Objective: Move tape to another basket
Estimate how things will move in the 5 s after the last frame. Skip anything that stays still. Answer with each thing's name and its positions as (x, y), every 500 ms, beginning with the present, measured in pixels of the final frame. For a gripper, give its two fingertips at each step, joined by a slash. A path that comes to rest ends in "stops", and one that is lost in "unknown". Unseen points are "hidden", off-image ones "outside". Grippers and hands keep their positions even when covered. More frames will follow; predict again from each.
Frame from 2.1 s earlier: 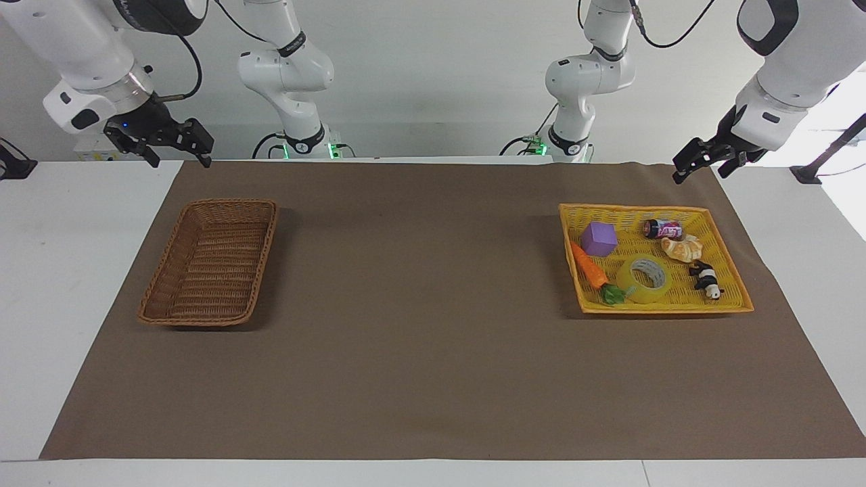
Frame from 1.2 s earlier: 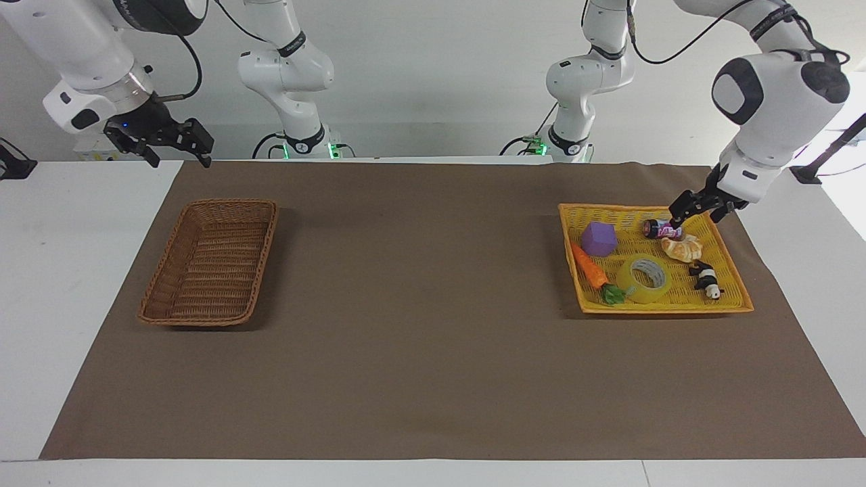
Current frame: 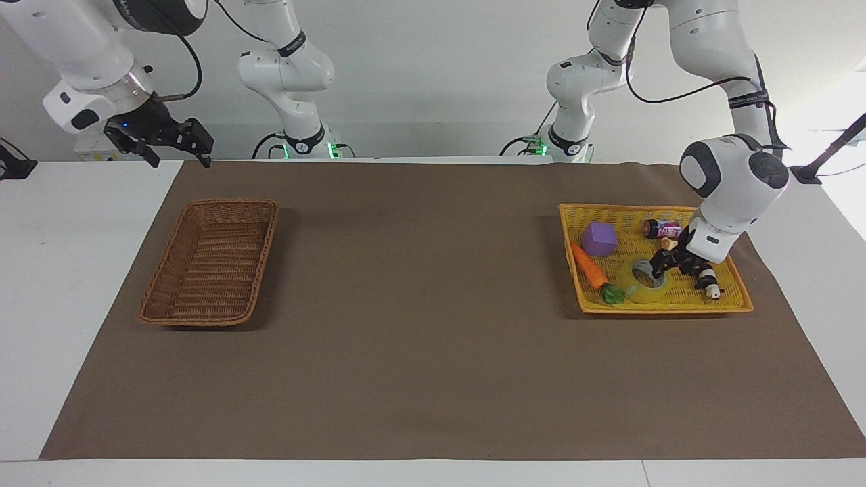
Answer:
yellow tape roll: (644, 279) (644, 279) (644, 278) (636, 263) (497, 227) (461, 211) stops
robot's left gripper: (656, 276)/(682, 272) (645, 277)/(670, 273) (648, 280)/(663, 277) (648, 267)/(655, 266) (506, 232)/(513, 231) (471, 215)/(480, 215) stops
robot's right gripper: (158, 164)/(207, 164) (158, 164)/(207, 164) (158, 164)/(207, 164) (158, 164)/(207, 164) (158, 164)/(207, 164) (158, 164)/(207, 164) (189, 167)/(236, 163) (310, 192)/(342, 170) (401, 227)/(422, 211) (421, 220)/(442, 207) (429, 213)/(451, 199)

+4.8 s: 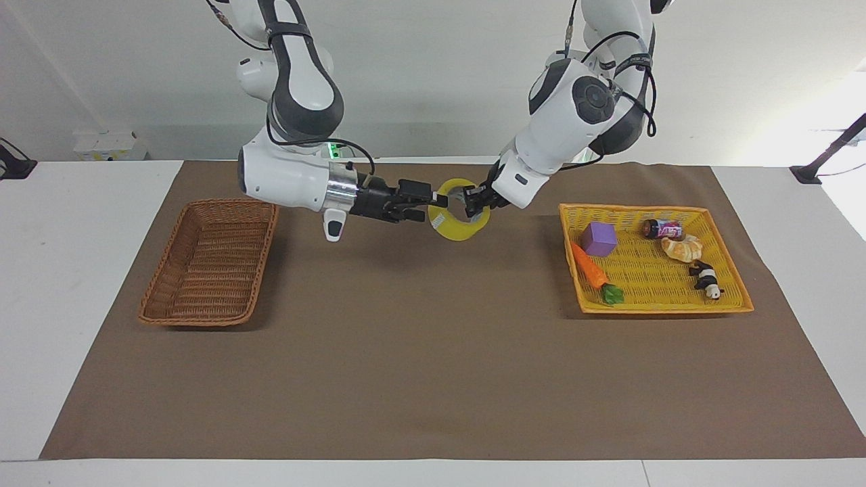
yellow tape roll: (459, 210) (459, 210) (459, 209) (459, 207) (435, 216) (345, 227) (242, 227) (222, 238) (222, 245) (226, 246) (220, 253)
robot's left gripper: (469, 214)/(477, 213) (469, 213)/(478, 212) (469, 212)/(477, 212) (467, 207)/(486, 206) (561, 210)/(595, 203) (666, 222)/(699, 215) (687, 222)/(718, 213) (698, 206)/(733, 195) (690, 184)/(729, 174) (673, 188)/(716, 180) (680, 189)/(721, 181)
robot's right gripper: (425, 217)/(446, 203) (431, 213)/(451, 199) (439, 208)/(451, 200) (439, 208)/(451, 199) (435, 209)/(448, 199) (330, 230)/(341, 220) (200, 222)/(209, 212) (208, 239)/(216, 229) (207, 245)/(216, 235) (209, 248)/(220, 238) (195, 259)/(218, 241)

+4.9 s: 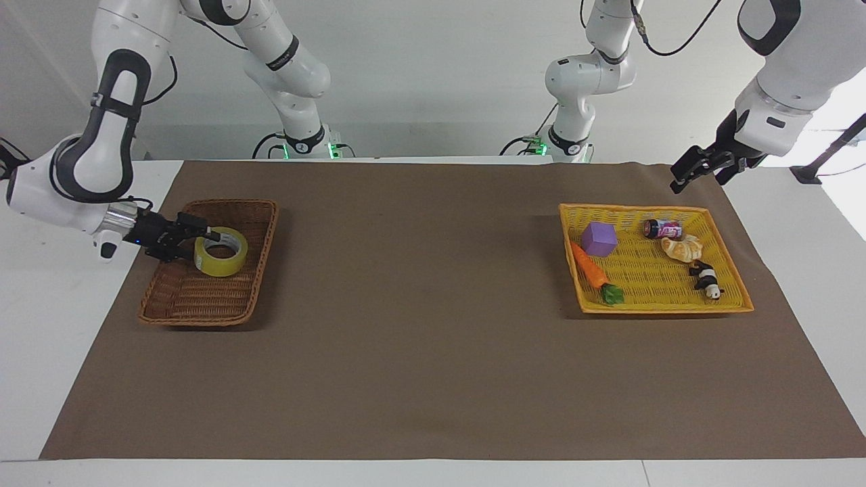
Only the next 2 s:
robot's right gripper: (198, 257)/(219, 239) (175, 260)/(211, 238) (173, 221)/(219, 209) (160, 190)/(208, 187) (167, 193)/(216, 191)

